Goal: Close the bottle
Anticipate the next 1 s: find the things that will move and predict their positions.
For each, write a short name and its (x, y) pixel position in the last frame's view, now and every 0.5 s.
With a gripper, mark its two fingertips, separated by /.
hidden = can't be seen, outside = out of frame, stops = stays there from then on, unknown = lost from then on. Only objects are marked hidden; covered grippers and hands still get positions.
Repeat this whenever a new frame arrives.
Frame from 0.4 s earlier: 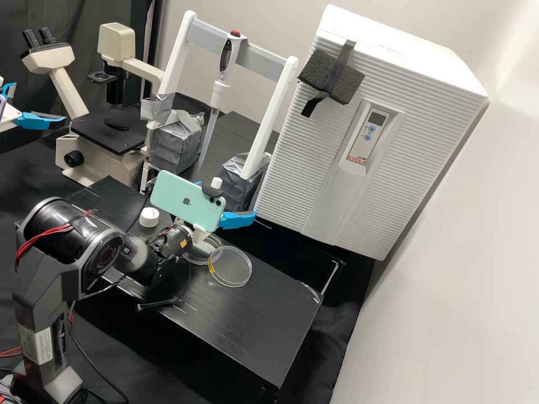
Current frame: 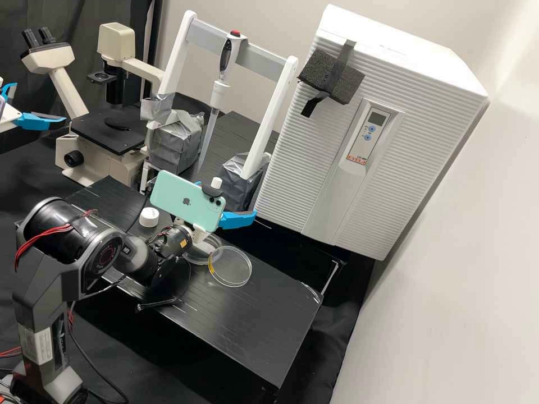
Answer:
robot's left gripper: (63, 123)/(4, 89) (53, 160)/(19, 125) (38, 188)/(18, 145)

